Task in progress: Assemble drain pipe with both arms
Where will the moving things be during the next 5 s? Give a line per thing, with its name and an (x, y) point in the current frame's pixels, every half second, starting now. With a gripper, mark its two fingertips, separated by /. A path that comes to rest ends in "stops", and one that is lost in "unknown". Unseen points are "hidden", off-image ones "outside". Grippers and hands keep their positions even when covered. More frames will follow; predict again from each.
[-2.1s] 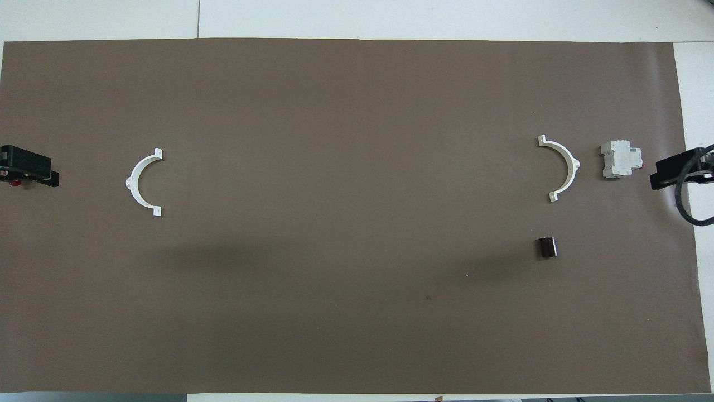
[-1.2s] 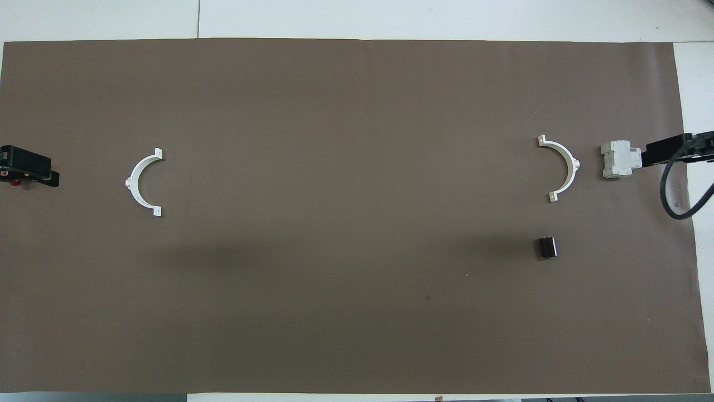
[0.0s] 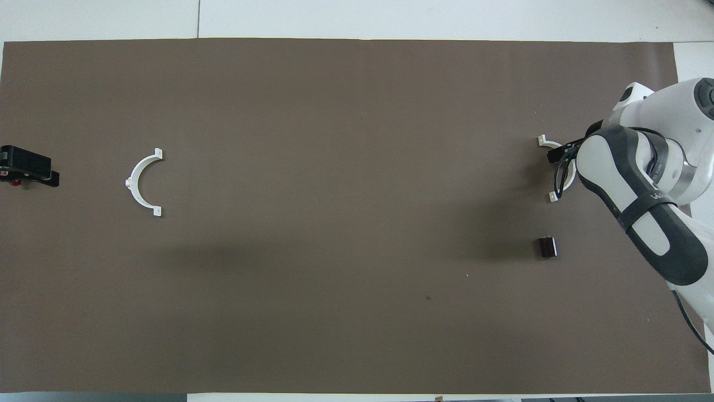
white half-ring pipe clamp: (559, 169) (559, 169) (558, 169) (517, 155) (449, 145) (404, 158) (360, 171) stops
robot's left gripper: (47, 176)/outside (47, 176)/outside (47, 176)/outside (47, 176)/outside (47, 176)/outside (47, 176)/outside (47, 176)/outside (47, 176)/outside (48, 172)/outside (86, 174)/(35, 176) (117, 164)/(73, 166)
robot's right gripper: (580, 150)/(551, 158) (578, 156)/(555, 163) (580, 161)/(560, 166) (563, 152)/(555, 154) (414, 150)/(405, 151) (377, 169)/(369, 169) (375, 168)/(363, 169) (422, 146)/(380, 146) (574, 138)/(519, 132) (685, 181)/(621, 176) (675, 190)/(614, 189)

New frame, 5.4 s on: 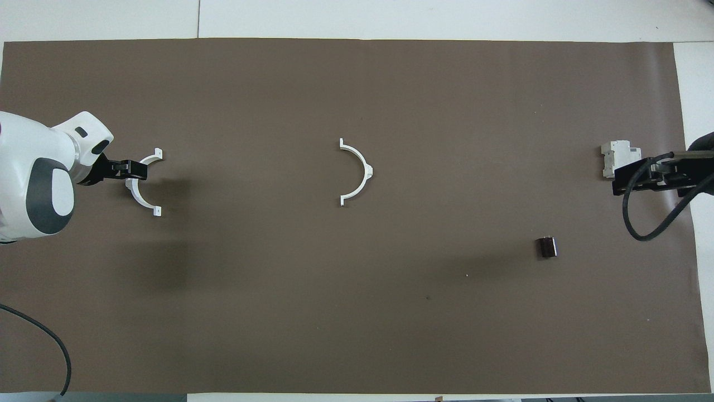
white half-ring pipe clamp: (144, 182) (144, 182) (146, 179) (157, 166) (235, 159) (288, 162) (308, 161) (317, 162) (319, 168) (321, 173) (322, 173)
robot's left gripper: (137, 171)/(96, 172) (136, 181)/(118, 182) (132, 177)/(123, 177) (151, 157)/(142, 157) (226, 160)/(216, 160) (282, 164)/(274, 164) (300, 158)/(291, 158) (307, 161)/(298, 161) (309, 168)/(301, 168) stops
robot's right gripper: (680, 190)/(619, 188) (697, 182)/(635, 178) (702, 175)/(639, 171) stops

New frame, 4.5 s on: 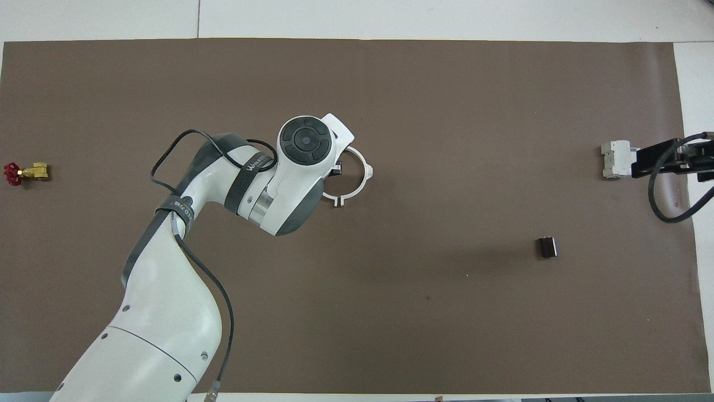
robot's left gripper: (311, 171)/(303, 171) (311, 171)/(303, 171) (328, 176)/(302, 176) (325, 169)/(286, 172) (292, 166)/(252, 177) (189, 153)/(143, 163) (104, 170)/(52, 176) (42, 184)/outside (20, 189)/outside stops

